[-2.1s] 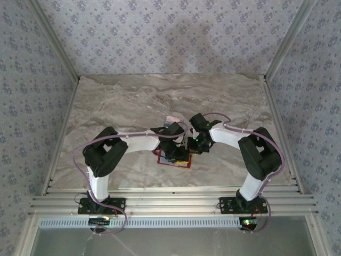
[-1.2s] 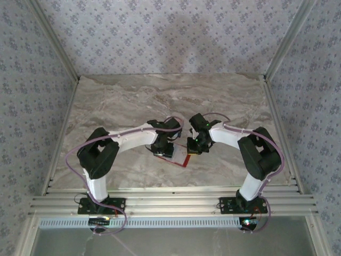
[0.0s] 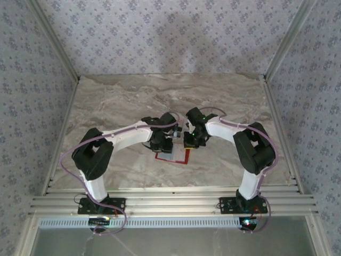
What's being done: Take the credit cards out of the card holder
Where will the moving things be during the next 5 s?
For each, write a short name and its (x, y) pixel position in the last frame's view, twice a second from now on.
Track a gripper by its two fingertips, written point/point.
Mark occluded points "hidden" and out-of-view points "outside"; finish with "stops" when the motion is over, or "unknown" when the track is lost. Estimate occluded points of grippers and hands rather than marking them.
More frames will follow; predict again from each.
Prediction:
robot's left gripper: (164, 152)/(168, 152) (174, 151)/(178, 150) (177, 153)/(180, 152) (176, 153)/(179, 153) (174, 152)/(176, 151) (172, 152)/(176, 151) (174, 153)/(177, 151) (176, 152)/(179, 151) (176, 152)/(178, 151) stops

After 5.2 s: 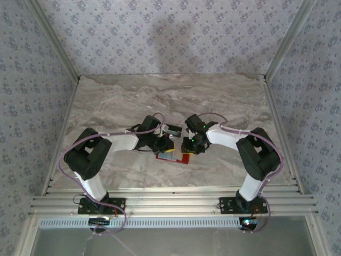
red card holder: (174, 152) (175, 152) (177, 153) (177, 153) (177, 153) (177, 153) (178, 153) (182, 153) stops
robot's left gripper: (175, 149)/(175, 149) (174, 152)/(174, 152) (175, 152)/(175, 152) (175, 152)/(176, 152) (175, 152)/(175, 152) (173, 151)/(173, 151) (168, 149)/(168, 149) (164, 139)/(165, 139) (166, 129)/(166, 129) (169, 121)/(169, 121) (173, 116)/(173, 116)
robot's right gripper: (184, 152)/(188, 153) (188, 152)/(191, 152) (188, 151)/(189, 151) (187, 150)/(187, 150) (187, 150)/(188, 150) (188, 150)/(188, 150) (188, 150)/(188, 150) (195, 143)/(198, 143) (202, 140)/(205, 140) (205, 141)/(208, 142) (207, 140)/(211, 141)

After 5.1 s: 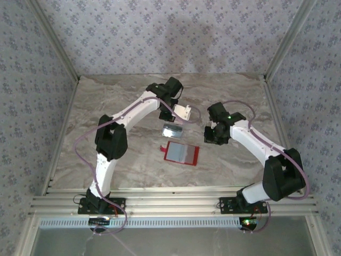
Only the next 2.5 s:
robot's left gripper: (173, 117)/(173, 118) (175, 117)/(173, 122) (171, 101)/(171, 117) (126, 109)/(141, 120) (94, 128)/(113, 127) (98, 123)/(116, 122)
robot's right gripper: (208, 141)/(211, 141) (208, 142)/(211, 143) (209, 139)/(219, 141) (228, 128)/(246, 132) (230, 125)/(248, 127) (227, 121)/(245, 122)

